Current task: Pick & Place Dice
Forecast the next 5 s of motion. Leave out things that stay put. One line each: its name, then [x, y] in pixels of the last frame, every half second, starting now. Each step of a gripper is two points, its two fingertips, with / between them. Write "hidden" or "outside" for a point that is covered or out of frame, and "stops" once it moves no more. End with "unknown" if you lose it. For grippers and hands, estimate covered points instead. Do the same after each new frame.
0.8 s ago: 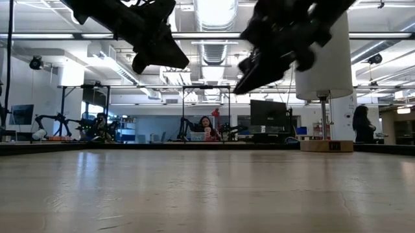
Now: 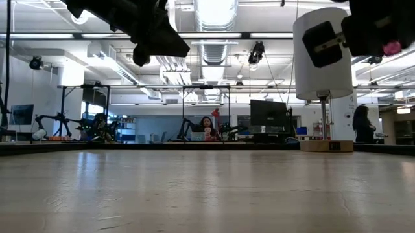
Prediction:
robot's left gripper: [187, 55]/[189, 50] [187, 53]/[189, 49] [188, 52]/[189, 47] [188, 52]/[189, 47] [188, 51]/[189, 47] [182, 32]/[182, 30] [154, 8]/[154, 8] [123, 8]/[123, 8] [110, 6]/[110, 6] [102, 0]/[102, 0] outside
robot's right gripper: [397, 44]/[386, 48] outside outside outside outside [410, 6]/[401, 9] outside outside outside outside outside

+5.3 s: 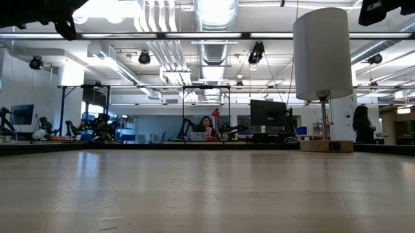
robot's left gripper: outside [98, 23]/[98, 23] [101, 41]/[101, 41] [102, 46]/[101, 46] stops
robot's right gripper: outside [364, 7]/[364, 7] [353, 41]/[353, 41] stops

